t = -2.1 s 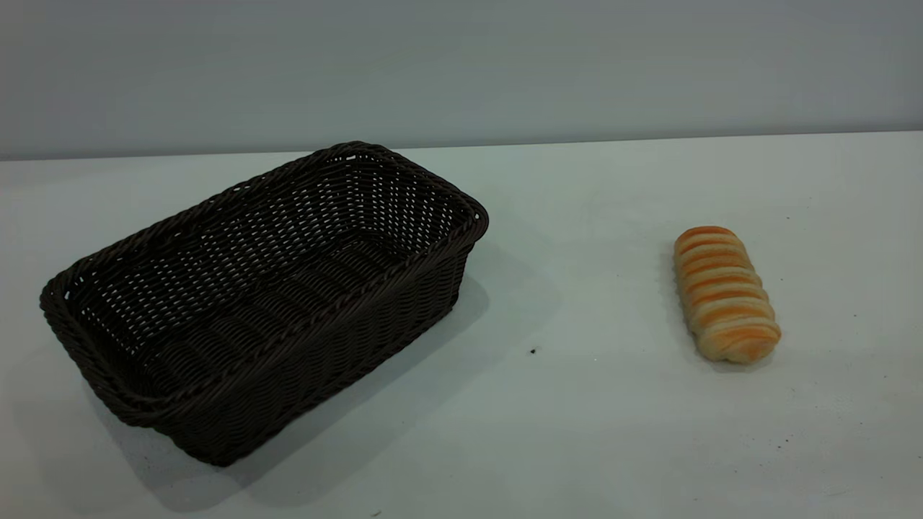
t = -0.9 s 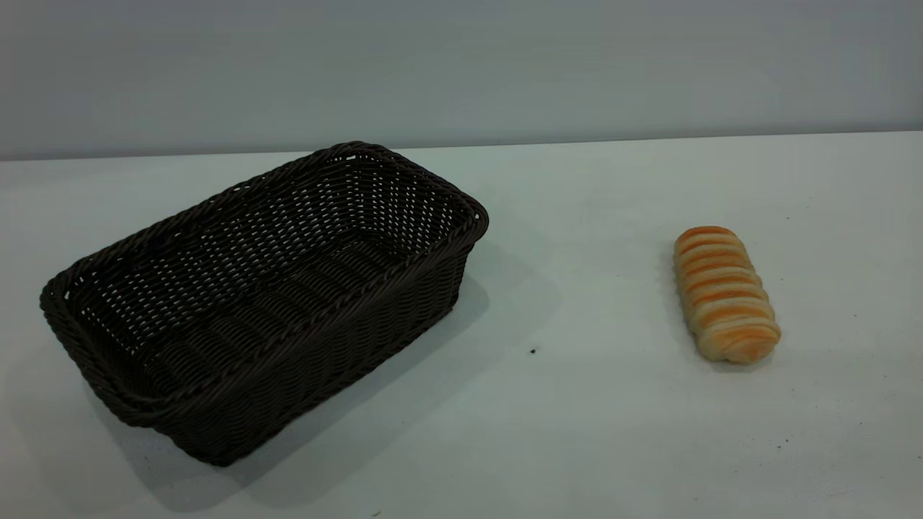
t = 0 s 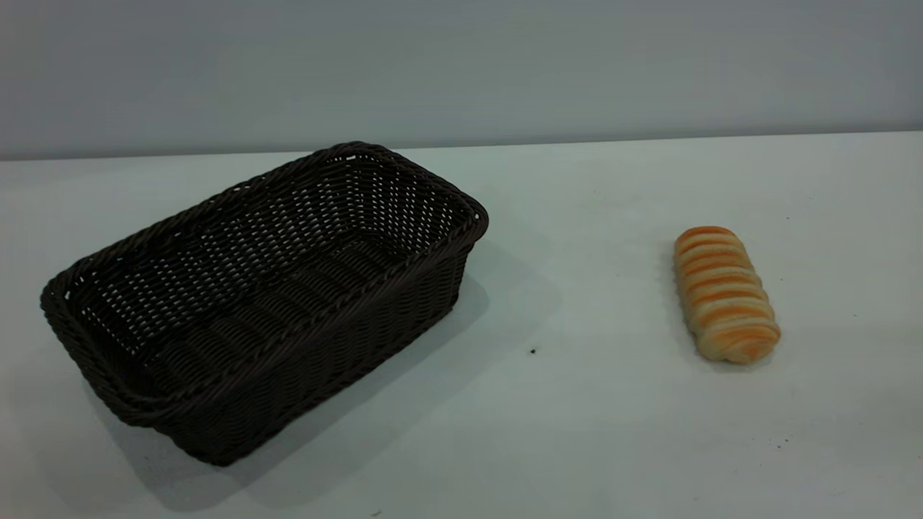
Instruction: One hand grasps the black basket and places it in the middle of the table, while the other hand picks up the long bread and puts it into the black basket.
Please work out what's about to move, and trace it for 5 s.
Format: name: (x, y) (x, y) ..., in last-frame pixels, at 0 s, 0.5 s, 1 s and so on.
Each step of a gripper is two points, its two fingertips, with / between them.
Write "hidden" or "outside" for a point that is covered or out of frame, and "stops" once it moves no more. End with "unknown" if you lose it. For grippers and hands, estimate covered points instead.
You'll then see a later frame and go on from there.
black wicker basket: (265, 297) (265, 297) (265, 297) (269, 295) (272, 293) (305, 289) (348, 285) (391, 280) stops
robot's left gripper: outside outside outside/(60, 298) (40, 365)/(112, 322) (86, 391)/(147, 353) (186, 300)/(200, 292) (243, 258)/(256, 255) (244, 266)/(281, 253) (150, 136)/(207, 128) outside outside
robot's right gripper: outside outside outside outside outside outside outside outside outside (862, 116)/(912, 122) (777, 214)/(819, 213)

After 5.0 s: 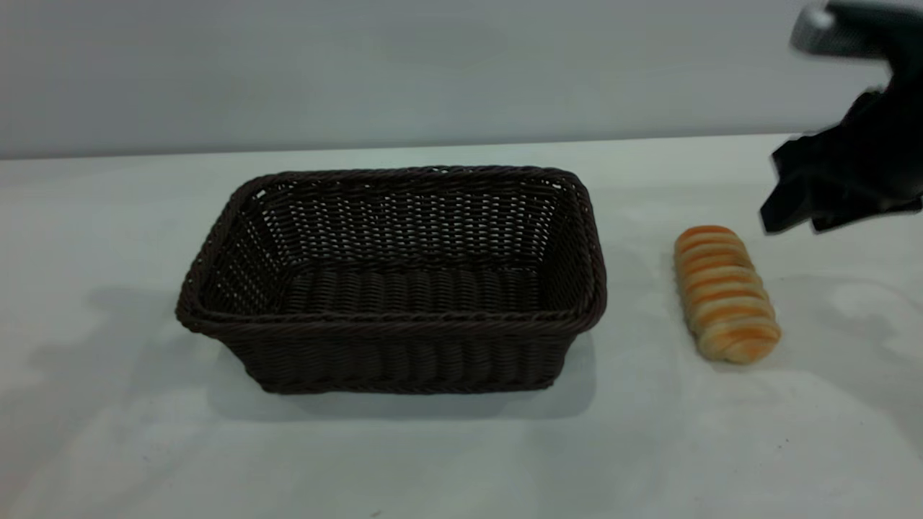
long striped bread: (725, 294) (725, 289) (644, 185) (474, 186) (466, 290) stops
robot's right gripper: (773, 226)/(814, 225) (729, 317)/(753, 316) (709, 128)/(713, 128) (467, 183)/(490, 181) (753, 110)/(804, 109) outside outside outside outside outside outside

